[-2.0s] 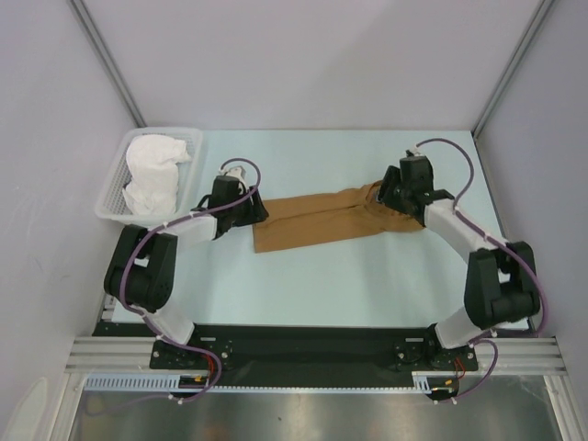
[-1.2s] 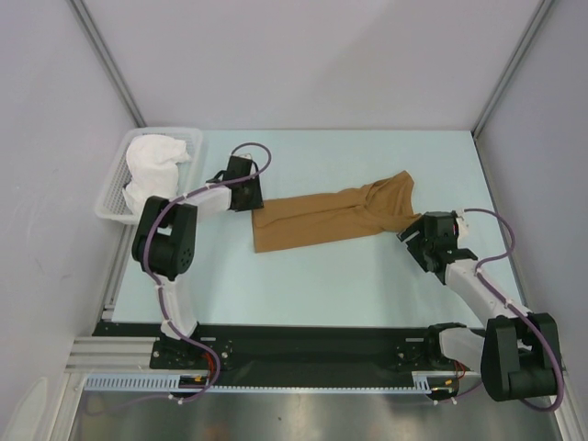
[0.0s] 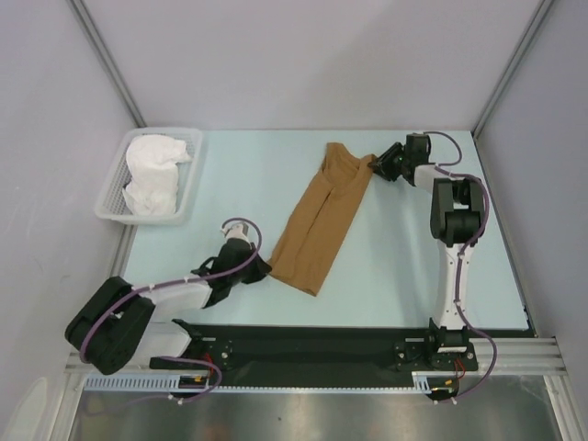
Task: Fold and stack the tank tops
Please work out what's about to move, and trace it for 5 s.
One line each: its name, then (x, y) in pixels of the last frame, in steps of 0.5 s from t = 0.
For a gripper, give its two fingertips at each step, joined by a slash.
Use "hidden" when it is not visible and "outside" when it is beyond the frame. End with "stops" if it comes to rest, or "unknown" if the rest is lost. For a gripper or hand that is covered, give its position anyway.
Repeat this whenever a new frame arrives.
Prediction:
brown tank top: (323, 220) (318, 232) (318, 232) (318, 232) (318, 232) (318, 233) (317, 235) (315, 233) (315, 224) (316, 212) (315, 209)
robot's left gripper: (269, 268)/(269, 268) (295, 301)/(301, 298) (275, 311)/(295, 299) (259, 297)/(281, 288) (279, 297)/(294, 293) (288, 301)/(294, 300) (287, 307)/(287, 307) (282, 306)/(283, 306) (286, 268)/(286, 268) (287, 231)/(287, 231) (286, 217)/(286, 217)
robot's right gripper: (369, 165)/(373, 171) (335, 165)/(339, 171) (338, 167)/(346, 176) (351, 224)/(363, 233) (353, 285)/(366, 290) (350, 304)/(356, 306) (355, 308)/(355, 308) (347, 290)/(347, 290) (340, 258)/(340, 258) (348, 222)/(348, 222) (346, 207)/(346, 207)

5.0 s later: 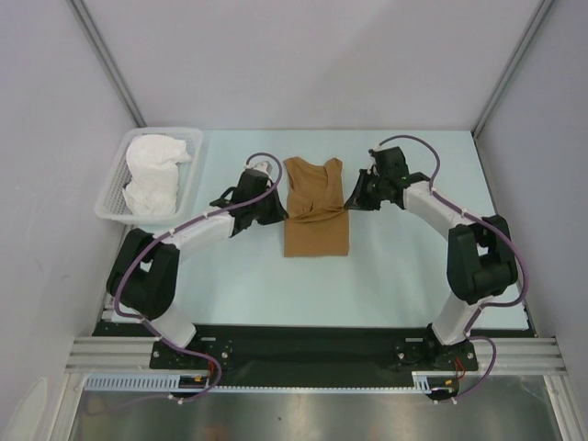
brown tank top: (315, 209) (315, 207) (315, 207) (315, 207) (316, 210) (322, 229) (324, 246) (324, 240) (323, 228) (322, 224) (322, 217)
robot's left gripper: (286, 215)/(286, 215) (287, 204)/(287, 204) (268, 206)/(290, 199) (274, 252)/(294, 249) (284, 249)/(290, 248) (292, 270)/(292, 270) (289, 293)/(289, 293) (292, 272)/(292, 272) (283, 234)/(283, 234) (283, 214)/(283, 214) (285, 195)/(285, 195)
robot's right gripper: (346, 206)/(346, 206) (345, 196)/(346, 196) (346, 208)/(361, 215) (341, 241)/(355, 246) (343, 250)/(345, 251) (352, 272)/(352, 272) (361, 290)/(361, 290) (360, 265)/(360, 265) (361, 234)/(361, 234) (356, 210)/(356, 210) (353, 190)/(353, 190)

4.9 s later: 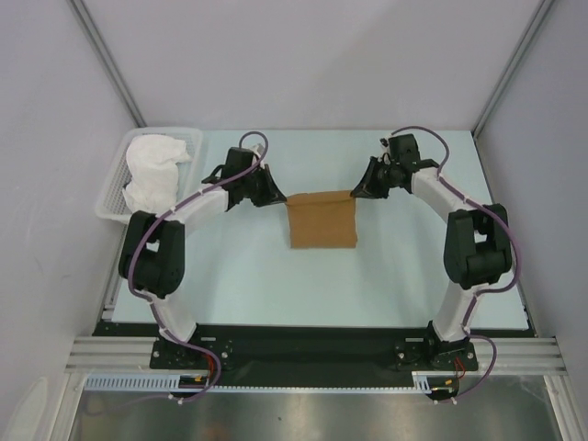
brown tank top: (322, 220) (323, 212) (325, 211) (327, 211) (351, 210) (415, 219) (422, 220) stops
white printed tank top: (153, 174) (153, 174) (153, 174) (153, 174) (153, 174) (153, 174) (153, 174) (155, 171) (158, 167) (161, 163) (164, 172)
robot's left gripper: (285, 199)/(285, 199) (280, 186)/(293, 180) (270, 200)/(289, 193) (247, 199)/(270, 192) (219, 197)/(241, 186) (200, 191)/(221, 175) (144, 145)/(164, 120) (139, 176)/(156, 154) (143, 178)/(159, 158) (158, 168)/(158, 168) (167, 172)/(167, 172)
robot's right gripper: (354, 195)/(354, 195) (349, 184)/(357, 190) (351, 188)/(367, 198) (344, 203)/(357, 209) (379, 210)/(379, 210) (453, 215)/(461, 242) (461, 209)/(472, 238) (421, 197)/(439, 219) (413, 195)/(431, 214) (409, 196)/(428, 215) (402, 199)/(421, 217)

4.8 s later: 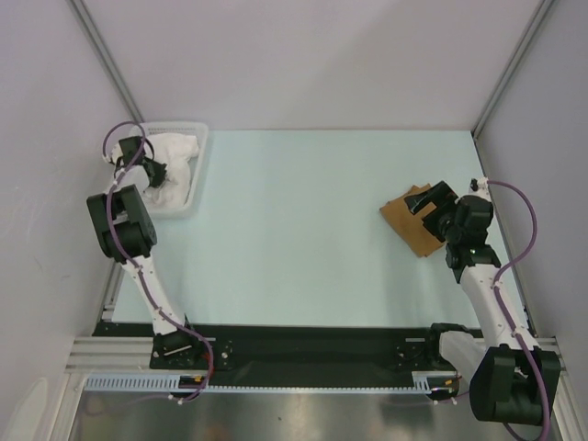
brown tank top: (422, 220) (422, 220) (422, 220) (422, 220) (422, 220) (422, 220) (427, 220) (447, 218) (456, 217) stops
white printed tank top: (165, 169) (162, 175) (153, 147) (202, 172) (253, 197) (303, 222) (305, 223) (305, 223) (305, 223) (307, 221) (316, 225)
robot's left gripper: (165, 175)/(165, 175) (160, 155)/(160, 155) (120, 112)/(120, 112) (214, 109)/(214, 109) (270, 176)/(297, 167) (248, 211)/(277, 207) (238, 224)/(268, 221) (238, 237)/(268, 236) (265, 276)/(292, 278) (280, 269)/(280, 269) (254, 216)/(254, 216)
robot's right gripper: (406, 198)/(425, 217) (399, 201)/(418, 219) (398, 200)/(417, 218) (395, 201)/(415, 218) (391, 204)/(411, 219) (375, 217)/(397, 232) (387, 213)/(409, 228) (395, 203)/(421, 218) (353, 218)/(376, 226) (348, 222)/(348, 222) (374, 185)/(374, 185)

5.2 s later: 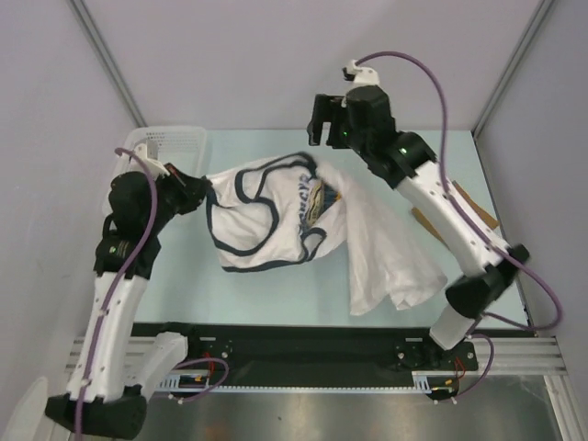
white printed tank top: (320, 228) (279, 266) (279, 266) (279, 266) (279, 266) (281, 266) (285, 266) stops
robot's left gripper: (210, 182)/(210, 182) (203, 222)/(220, 213) (261, 237)/(279, 235) (273, 229)/(291, 228) (275, 226)/(294, 224) (283, 223)/(299, 221) (288, 218)/(288, 218) (270, 212)/(286, 210) (282, 228)/(296, 226) (290, 224)/(290, 224) (287, 219)/(287, 219)
robot's right gripper: (311, 128)/(344, 129) (352, 225)/(377, 225) (342, 262)/(361, 262) (339, 290)/(356, 290) (341, 288)/(341, 288) (365, 273)/(365, 273) (380, 263)/(380, 263) (396, 250)/(396, 250) (393, 252)/(393, 252) (382, 260)/(393, 266) (378, 270)/(393, 279)

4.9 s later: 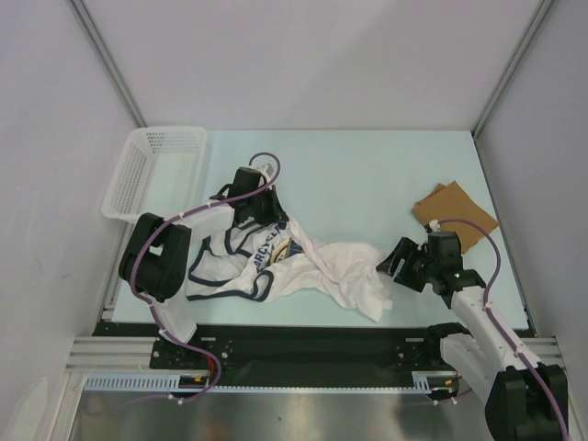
white printed tank top: (288, 265) (288, 265) (288, 265) (288, 265) (289, 264) (297, 253) (301, 167) (299, 240) (305, 257) (315, 217) (317, 214)
robot's left gripper: (287, 219)/(287, 219) (287, 220)/(287, 220) (286, 221)/(286, 221) (286, 219)/(286, 219) (286, 217)/(286, 217) (280, 198)/(280, 198) (197, 137)/(197, 137) (143, 173)/(143, 173) (241, 168)/(241, 168) (263, 139)/(263, 139) (241, 156)/(264, 145)
robot's right gripper: (377, 268)/(394, 278) (377, 273)/(392, 283) (378, 284)/(387, 293) (372, 283)/(380, 287) (374, 277)/(375, 277) (392, 220)/(392, 220) (427, 144)/(427, 144) (471, 182)/(471, 182) (385, 166)/(385, 166) (375, 141)/(375, 141) (385, 159)/(395, 166)

